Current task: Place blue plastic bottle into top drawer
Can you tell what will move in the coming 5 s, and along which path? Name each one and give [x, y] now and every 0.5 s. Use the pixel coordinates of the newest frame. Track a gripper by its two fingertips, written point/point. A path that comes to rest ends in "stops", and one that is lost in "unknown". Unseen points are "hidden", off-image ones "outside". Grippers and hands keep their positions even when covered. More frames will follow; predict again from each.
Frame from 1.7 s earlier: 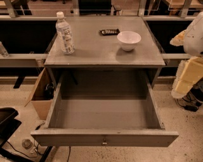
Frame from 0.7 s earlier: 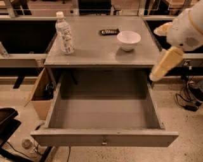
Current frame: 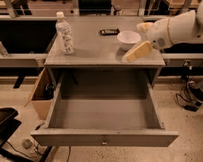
robot gripper: [125, 59]/[138, 26] [122, 56]/[138, 24] [112, 52]/[130, 22] [97, 47]/[118, 22] [79, 41]/[105, 25] [67, 41]/[95, 24] [59, 41]/[88, 25] [54, 41]/[81, 25] [51, 40]/[75, 27] [54, 37]/[68, 30] [56, 36]/[66, 30]

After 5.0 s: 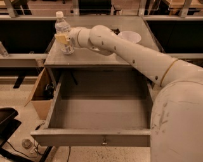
clear plastic bottle with blue label: [65, 34] [68, 30] [73, 28] [81, 30] [89, 37] [92, 48] [94, 59] [91, 66] [91, 81] [91, 93] [91, 100]
robot gripper: [56, 36]/[66, 30] [59, 32]/[69, 27] [64, 31]/[74, 25] [71, 35]/[80, 28] [79, 43]/[88, 34] [82, 54]/[90, 44] [85, 65]/[92, 54] [83, 73]/[90, 62] [84, 88]/[90, 78] [85, 100]/[90, 90] [87, 108]/[90, 97]

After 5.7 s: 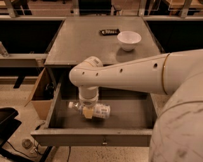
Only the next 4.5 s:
clear plastic bottle with blue label: [91, 109] [90, 113] [90, 114] [90, 114] [90, 114] [91, 109] stops
robot gripper: [88, 117]/[90, 107] [87, 120]/[89, 109] [87, 121]/[89, 110] [87, 121]/[89, 110] [87, 122]/[89, 109] [85, 126]/[91, 101] [89, 125]/[94, 92] [100, 116]/[103, 76] [117, 110]/[113, 67] [130, 107]/[121, 65]

